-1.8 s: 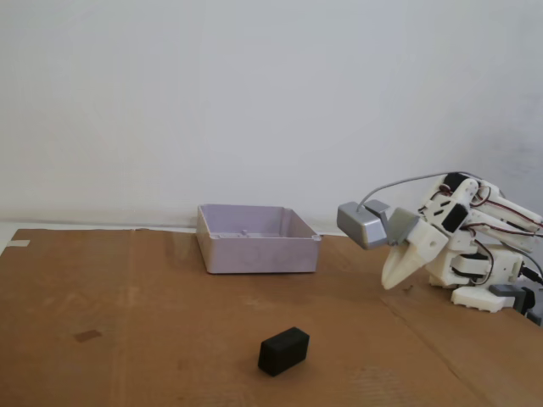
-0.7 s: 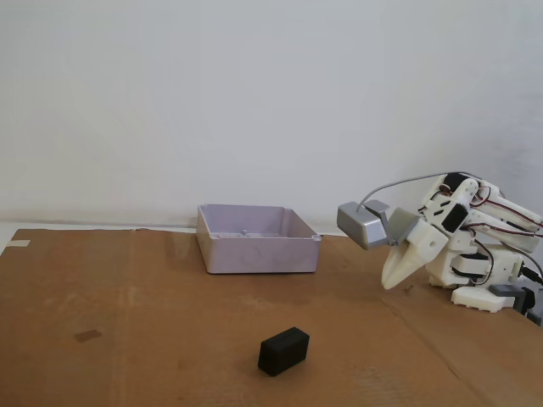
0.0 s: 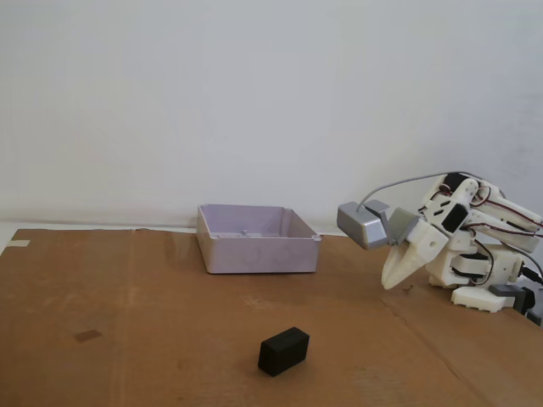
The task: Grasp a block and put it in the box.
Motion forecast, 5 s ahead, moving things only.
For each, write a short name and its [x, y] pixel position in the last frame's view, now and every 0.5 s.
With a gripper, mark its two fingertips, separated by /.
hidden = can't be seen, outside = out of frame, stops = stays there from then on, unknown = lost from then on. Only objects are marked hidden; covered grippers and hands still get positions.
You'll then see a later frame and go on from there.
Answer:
gripper: [382, 286]/[382, 286] [382, 286]/[382, 286] [382, 286]/[382, 286] [381, 284]/[381, 284] [377, 274]/[377, 274] [368, 247]/[368, 247] [360, 240]/[360, 240] [352, 245]/[352, 245] [333, 251]/[333, 251] [312, 257]/[312, 257] [284, 279]/[284, 279]

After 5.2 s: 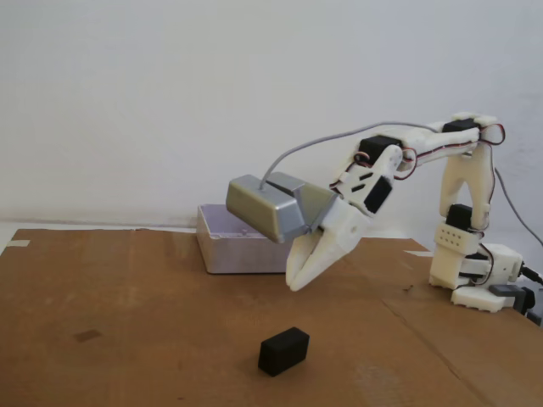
gripper: [288, 285]/[288, 285] [282, 301]/[282, 301] [281, 302]/[281, 302] [278, 317]/[278, 317] [273, 313]/[273, 313] [289, 304]/[289, 304] [286, 319]/[286, 319] [281, 317]/[281, 317] [285, 321]/[285, 321] [284, 323]/[260, 310] [302, 335]/[270, 318]

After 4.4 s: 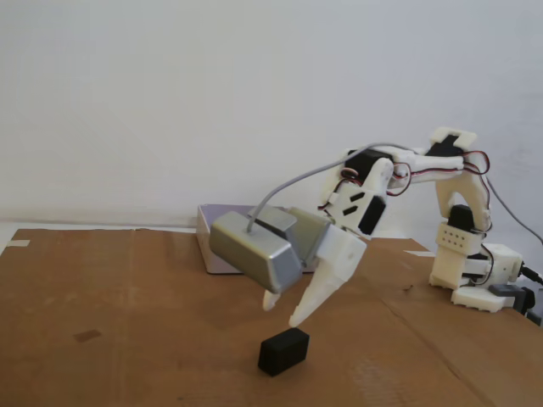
black block: [283, 351] [283, 351] [283, 351] [283, 351] [283, 352] [283, 353] [283, 353] [283, 353] [282, 352] [282, 352] [279, 340]
gripper: [284, 323]/[265, 312] [299, 333]/[271, 318] [303, 346]/[266, 329] [304, 362]/[267, 351] [293, 359]/[255, 348] [285, 370]/[246, 358] [285, 370]/[246, 358] [284, 373]/[261, 366] [281, 369]/[270, 366] [280, 368]/[269, 365] [278, 364]/[267, 360]

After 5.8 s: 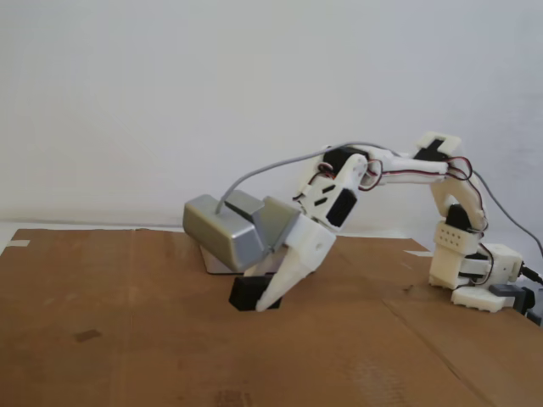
black block: [256, 293] [240, 248] [228, 214] [221, 176] [223, 157] [231, 154] [245, 183] [255, 207] [257, 218] [253, 223] [258, 231]
gripper: [252, 306]/[241, 298] [234, 258]/[224, 248] [219, 221]/[210, 210] [211, 179]/[204, 168] [213, 158]/[207, 147] [221, 154]/[216, 144] [235, 188]/[229, 180] [246, 212]/[239, 205] [254, 230]/[246, 224] [244, 230]/[237, 223] [245, 232]/[238, 226]

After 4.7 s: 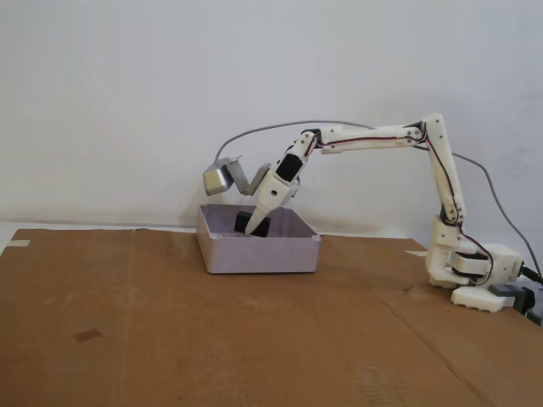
black block: [252, 225] [260, 233] [260, 236] [259, 242] stops
gripper: [243, 230]/[236, 223] [251, 241]/[243, 234] [251, 242]/[244, 235] [251, 242]/[236, 229] [251, 242]/[229, 224] [242, 230]/[221, 210] [221, 197]/[202, 171] [206, 162]/[191, 131] [206, 156]/[204, 154] [205, 151]/[205, 151] [206, 145]/[206, 145]

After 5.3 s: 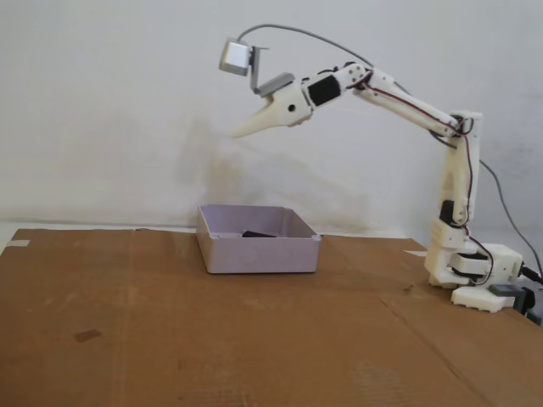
gripper: [233, 131]/[233, 131] [279, 144]/[279, 144] [309, 167]/[309, 167] [333, 190]/[333, 190] [347, 205]/[347, 205] [348, 212]/[348, 212] [348, 242]/[348, 242] [348, 246]/[348, 246] [361, 267]/[361, 267] [378, 282]/[378, 282] [379, 283]/[379, 283]

